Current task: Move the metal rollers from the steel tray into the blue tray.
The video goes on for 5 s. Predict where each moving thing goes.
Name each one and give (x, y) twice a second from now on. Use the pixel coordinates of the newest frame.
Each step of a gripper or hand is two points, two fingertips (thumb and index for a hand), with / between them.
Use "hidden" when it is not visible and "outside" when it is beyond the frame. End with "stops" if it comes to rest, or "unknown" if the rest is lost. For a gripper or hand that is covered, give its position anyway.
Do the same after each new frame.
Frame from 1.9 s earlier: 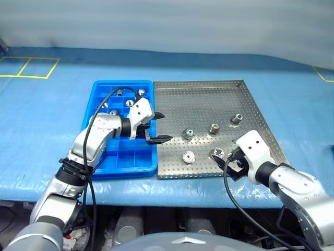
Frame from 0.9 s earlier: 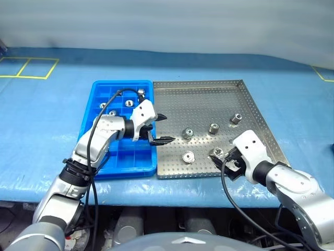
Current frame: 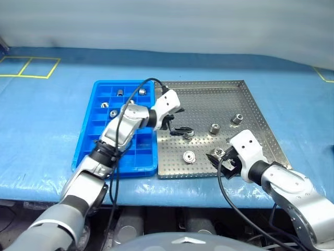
metal roller: (189, 134) (187, 133) (185, 130) (184, 122) (170, 111) (140, 109) (118, 118) hidden hidden hidden (94, 132)
metal roller: (214, 129) (213, 128) (213, 128) (215, 129) (214, 129) hidden (226, 133) (225, 133) (224, 133) (223, 132) (216, 129)
metal roller: (237, 119) (236, 118) (235, 118) (237, 119) (237, 119) (240, 120) (249, 125) (249, 125) (248, 124) (247, 124) (239, 119)
metal roller: hidden hidden hidden (252, 144) (249, 143) (252, 145) (260, 151) (261, 151) (259, 150) (258, 150) (251, 144)
left gripper: (184, 110)/(194, 130) (188, 125)/(193, 140) (188, 124)/(191, 134) (188, 113)/(192, 119) (174, 101)/(178, 106) (140, 101)/(146, 104) (119, 111)/(123, 116) (112, 112)/(122, 116) (109, 110)/(125, 113) (106, 108)/(128, 111) (165, 116)/(178, 131)
right gripper: (206, 153)/(227, 140) (206, 156)/(228, 144) (204, 155)/(226, 143) (198, 150)/(220, 138) (190, 148)/(212, 134) (171, 145)/(190, 129) (151, 146)/(168, 128) (152, 146)/(169, 128) (158, 146)/(175, 129) (164, 146)/(182, 130) (195, 157)/(216, 146)

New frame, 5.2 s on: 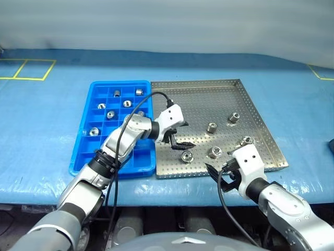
metal roller: (94, 132) (93, 131) (95, 130) (96, 129) hidden hidden hidden (90, 133) (84, 136) (81, 137) (85, 136)
metal roller: (187, 156) (185, 156) (176, 136) (149, 113) (126, 126) (124, 135) (117, 141) (104, 147) (99, 149) (97, 150) (100, 149)
metal roller: (215, 152) (213, 152) (213, 152) hidden hidden hidden hidden (211, 150) (206, 148) (204, 147) (211, 143)
metal roller: (212, 128) (210, 127) (210, 127) (217, 130) (226, 134) (228, 134) (221, 132) (206, 126) (201, 125) (197, 124) hidden
metal roller: (234, 117) (232, 116) (233, 117) (241, 121) (251, 126) (253, 126) (245, 123) (228, 115) (222, 113) (219, 112) (223, 113)
metal roller: (247, 142) (244, 140) (245, 141) (253, 146) (262, 152) (263, 153) (256, 148) (242, 138) (236, 135) (232, 133) hidden
left gripper: (188, 124)/(196, 145) (188, 149)/(190, 168) (178, 132)/(182, 142) (148, 107)/(158, 113) (123, 115)/(137, 120) (126, 108)/(146, 115) (160, 100)/(181, 110) (201, 108)/(217, 119) (191, 112)/(205, 121) (202, 106)/(218, 122) (218, 135)/(227, 152)
right gripper: (205, 163)/(228, 153) (202, 161)/(226, 151) (191, 155)/(213, 142) (169, 149)/(186, 131) (154, 151)/(168, 130) (163, 151)/(178, 132) (189, 152)/(210, 139) (211, 156)/(237, 150) (210, 156)/(237, 150) (208, 155)/(235, 149) (205, 157)/(231, 149)
human hand: outside outside outside outside outside outside outside (327, 226)/(324, 222) (320, 216)/(317, 211) (295, 185)/(288, 176) (220, 143)/(216, 134)

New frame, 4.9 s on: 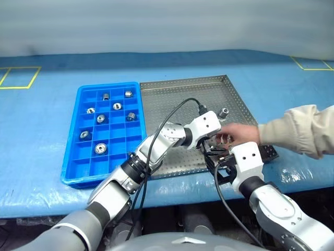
metal roller: (85, 135) (84, 136) (82, 136) (83, 136) (84, 136) (85, 135) (85, 135) (88, 133) hidden hidden (112, 123)
metal roller: (101, 149) (99, 150) (98, 150) (99, 150) (100, 149) (100, 149) (100, 149) hidden hidden hidden (123, 138)
metal roller: (208, 149) (223, 121) (202, 106) (184, 120) (181, 127) (180, 133) (179, 132) (155, 108) (131, 118) (116, 137) (105, 152)
metal roller: hidden (201, 124) (199, 124) hidden hidden (201, 124) (201, 124) (204, 126) hidden hidden (229, 135)
metal roller: (223, 113) (222, 112) hidden hidden hidden (222, 113) (222, 113) (226, 115) (238, 120) (247, 124) (254, 128)
metal roller: hidden (235, 135) (234, 134) (235, 135) (236, 135) (236, 135) (236, 135) (240, 137) (251, 144) (259, 150) (265, 154)
left gripper: (218, 134)/(228, 151) (219, 139)/(225, 156) (215, 136)/(224, 154) (203, 131)/(212, 145) (191, 125)/(202, 136) (181, 122)/(192, 130) (180, 125)/(189, 131) (155, 102)/(167, 108) (130, 109)/(145, 115) (113, 126)/(131, 134) (100, 138)/(123, 147)
right gripper: (205, 156)/(230, 148) (206, 161)/(232, 155) (204, 159)/(231, 153) (203, 156)/(230, 150) (203, 154)/(229, 148) (202, 152)/(229, 146) (202, 151)/(229, 145) (184, 142)/(207, 132) (164, 143)/(181, 126) (152, 149)/(166, 129) (142, 154)/(155, 132)
human hand: (220, 147)/(216, 139) (223, 127)/(218, 116) (206, 110)/(200, 101) outside outside outside outside outside outside outside outside

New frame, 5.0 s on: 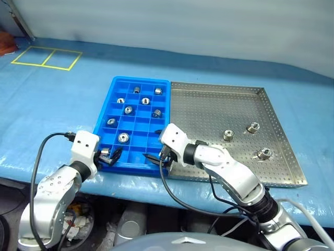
metal roller: (112, 123) (105, 126) (97, 129) (94, 130) hidden (114, 122) (126, 118) (124, 118) (110, 123) (99, 127) (99, 127)
metal roller: (123, 138) (117, 140) (111, 143) (108, 144) hidden (125, 137) (135, 134) hidden hidden (112, 142) (112, 142)
metal roller: (105, 152) (99, 155) (93, 158) (92, 158) (96, 156) hidden (120, 144) hidden (104, 151) (95, 156) (95, 156)
metal roller: (229, 135) (221, 132) (214, 129) (199, 121) (168, 105) (147, 111) (158, 120) (153, 122) (140, 125) (129, 127) (129, 127)
metal roller: (254, 128) (246, 124) (238, 120) (236, 119) (241, 121) (257, 130) (272, 139) (270, 137) (262, 132) hidden (199, 95)
metal roller: (265, 154) (257, 149) (250, 144) (249, 143) (253, 146) (268, 157) (281, 168) (279, 166) (273, 159) hidden (255, 145)
left gripper: (100, 138)/(123, 147) (126, 131)/(147, 143) (151, 125)/(170, 139) (153, 123)/(172, 136) (129, 120)/(152, 129) (112, 124)/(135, 132) (115, 121)/(139, 130) (132, 120)/(154, 132) (153, 122)/(174, 135) (160, 123)/(181, 138) (161, 125)/(181, 139)
right gripper: (142, 154)/(155, 132) (166, 140)/(186, 129) (189, 127)/(217, 127) (189, 119)/(213, 120) (161, 107)/(175, 101) (142, 113)/(152, 106) (152, 121)/(164, 115) (197, 107)/(222, 111) (231, 107)/(259, 117) (234, 112)/(260, 123) (233, 113)/(259, 124)
human hand: outside outside outside outside outside outside outside outside outside (240, 108)/(235, 101) (207, 101)/(200, 94)

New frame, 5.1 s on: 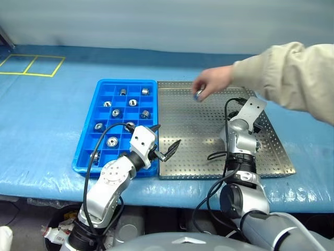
metal roller: (99, 127) (99, 127) (101, 127) (104, 125) (105, 125) (105, 125) (110, 123) (112, 123) (107, 124) (98, 127) (98, 128)
metal roller: (112, 142) (112, 142) (113, 142) hidden hidden hidden (121, 138) (124, 138) hidden (111, 142) (111, 143)
metal roller: (129, 127) (129, 127) hidden (134, 125) (135, 125) (135, 125) (139, 124) (141, 124) (139, 124) hidden (128, 127)
metal roller: (199, 95) (176, 135) (177, 135) (180, 135) (182, 135) (177, 129) (156, 121) (155, 136) (152, 141) (146, 143) hidden
metal roller: (255, 145) (255, 145) (256, 146) (258, 149) (259, 149) (259, 150) (264, 153) (266, 155) (265, 153) hidden (253, 147)
left gripper: (161, 125)/(181, 140) (162, 125)/(182, 140) (143, 118)/(164, 130) (137, 118)/(158, 130) (136, 120)/(157, 131) (130, 121)/(151, 132) (114, 122)/(137, 132) (121, 123)/(143, 134) (138, 119)/(159, 132) (155, 122)/(175, 136) (158, 125)/(177, 140)
right gripper: (232, 113)/(259, 124) (226, 116)/(253, 125) (189, 110)/(217, 109) (176, 135)/(197, 126) (172, 135)/(190, 126) (171, 131)/(182, 124) (150, 126)/(161, 115) (155, 135)/(168, 126) (185, 123)/(210, 116) (227, 132)/(256, 134) (238, 136)/(267, 143)
human hand: (200, 100)/(193, 93) (177, 127)/(168, 109) outside outside outside outside outside outside outside outside outside

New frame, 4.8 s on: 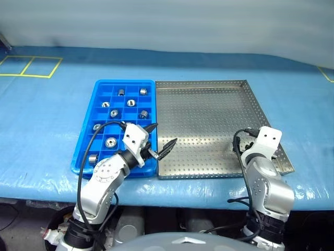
metal roller: (251, 147) (256, 147) (261, 146) (265, 148) hidden hidden (268, 145) hidden (269, 146) stops
left gripper: (158, 123)/(177, 139) (157, 127)/(177, 141) (157, 130)/(177, 144) (158, 131)/(178, 145) (159, 129)/(179, 144) stops
right gripper: (235, 136)/(264, 142) (242, 136)/(271, 144) (248, 135)/(279, 145) (255, 137)/(283, 149) (255, 136)/(281, 149) (258, 139)/(278, 151) (250, 142)/(277, 154) (236, 134)/(266, 151) (228, 116)/(258, 144) (240, 124)/(266, 140) (244, 126)/(270, 144)

